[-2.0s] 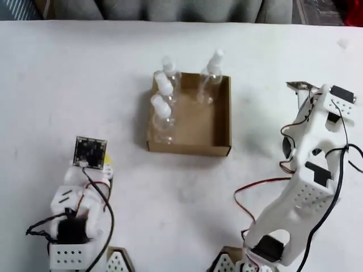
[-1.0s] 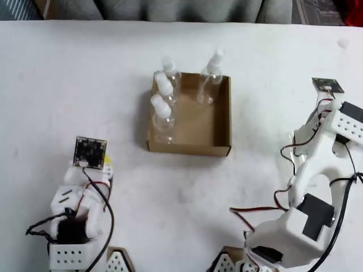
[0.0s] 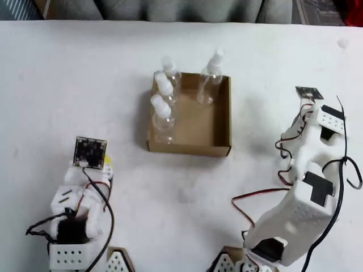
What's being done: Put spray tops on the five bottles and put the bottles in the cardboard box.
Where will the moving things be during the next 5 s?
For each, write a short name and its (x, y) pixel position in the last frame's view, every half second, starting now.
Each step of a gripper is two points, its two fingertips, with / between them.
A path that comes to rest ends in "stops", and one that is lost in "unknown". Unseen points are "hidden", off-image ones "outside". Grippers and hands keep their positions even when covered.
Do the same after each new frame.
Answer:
clear plastic bottle: hidden hidden (293, 147) hidden hidden hidden hidden hidden hidden hidden (245, 124)
left gripper: (99, 153)/(105, 153) (99, 153)/(105, 153) (99, 153)/(105, 153) (88, 154)/(95, 155) (71, 148)/(86, 148) (69, 143)/(97, 143) (71, 144)/(98, 144) (75, 147)/(100, 146) (75, 137)/(93, 136) (70, 119)/(87, 118) (48, 109)/(65, 104)
right gripper: (286, 143)/(305, 151) (286, 142)/(305, 152) (282, 144)/(303, 154) (285, 146)/(305, 154) (285, 146)/(305, 154) (285, 147)/(305, 155) (285, 147)/(305, 155) (285, 147)/(305, 155) (288, 141)/(308, 148) (279, 128)/(302, 131) (229, 122)/(255, 113)

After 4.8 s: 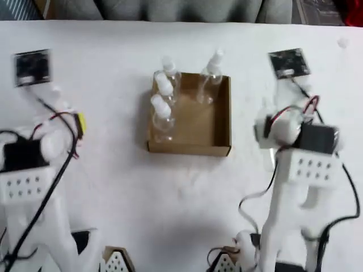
clear plastic bottle: (275, 131) (200, 112) (158, 135) (141, 163) (136, 176) (138, 181) (135, 186) stops
white spray top: (66, 110) (24, 95) hidden hidden (11, 105) (14, 104) (19, 123) (25, 131) (41, 135) (61, 141) (89, 144)
left gripper: (64, 113)/(81, 113) (24, 102)/(42, 91) (0, 79)/(1, 69) (0, 87)/(2, 75) (3, 112)/(29, 95) (7, 109)/(33, 95) (10, 127)/(38, 112) (16, 134)/(43, 120) (31, 135)/(57, 124) (52, 141)/(77, 132) (82, 144)/(104, 139)
right gripper: (258, 124)/(285, 120) (184, 120)/(209, 104) (138, 139)/(162, 114) (121, 169)/(138, 141) (119, 185)/(134, 157) (121, 190)/(137, 159) (117, 196)/(132, 167) (115, 198)/(130, 169) stops

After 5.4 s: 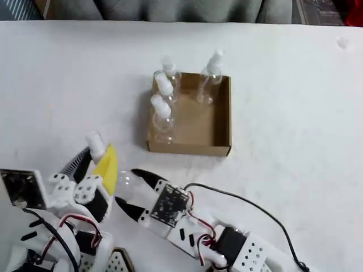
clear plastic bottle: (134, 188) (138, 184) (142, 179) (156, 159) (157, 140) (155, 122) (154, 119) (156, 130) (179, 124) (215, 105) (216, 104)
white spray top: (96, 146) (110, 152) (118, 152) (143, 125) (151, 99) (154, 76) (159, 71) (174, 93) (200, 94) (231, 73) (229, 75)
left gripper: (90, 146)/(111, 143) (104, 151)/(124, 152) (111, 152)/(145, 157) (107, 151)/(148, 158) (124, 162)/(151, 169) (147, 177)/(156, 183) (160, 171)/(165, 179) (161, 162)/(169, 172) (140, 155)/(147, 162) (105, 145)/(111, 147) (97, 143)/(102, 144)
right gripper: (115, 196)/(131, 169) (119, 195)/(135, 165) (124, 190)/(142, 160) (138, 160)/(164, 139) (138, 136)/(169, 120) (133, 114)/(169, 102) (133, 113)/(170, 102) (138, 128)/(179, 116) (163, 119)/(202, 110) (201, 94)/(233, 92) (204, 94)/(232, 93)

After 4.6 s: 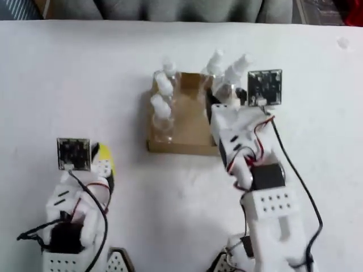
clear plastic bottle: (222, 101) (214, 104) (212, 106) (211, 108) (210, 110) (209, 110) stops
white spray top: (237, 69) (227, 76) (223, 79) (221, 82) (218, 84) (218, 84) (218, 84) (218, 85) (217, 86) stops
right gripper: (208, 89)/(239, 88) (202, 95)/(230, 94) (200, 98)/(227, 97) (199, 101)/(226, 99) (198, 104)/(224, 102) (197, 104)/(224, 102) (197, 104)/(224, 102) (197, 104)/(224, 102) (196, 105)/(225, 102) (196, 105)/(225, 103) (197, 109)/(227, 106)

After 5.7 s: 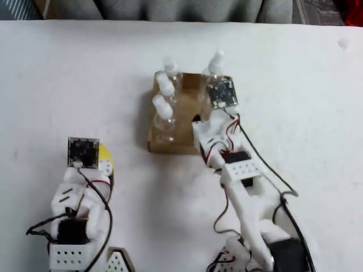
left gripper: (94, 143)/(100, 143) (94, 143)/(100, 143) (94, 143)/(100, 143) (97, 151)/(102, 152) (99, 160)/(105, 161) (101, 167)/(107, 168) (101, 172)/(107, 173) stops
right gripper: (198, 114)/(229, 111) (202, 132)/(233, 128) (209, 150)/(239, 146) (217, 164)/(246, 161) (225, 178)/(253, 176) (230, 186)/(257, 185) stops

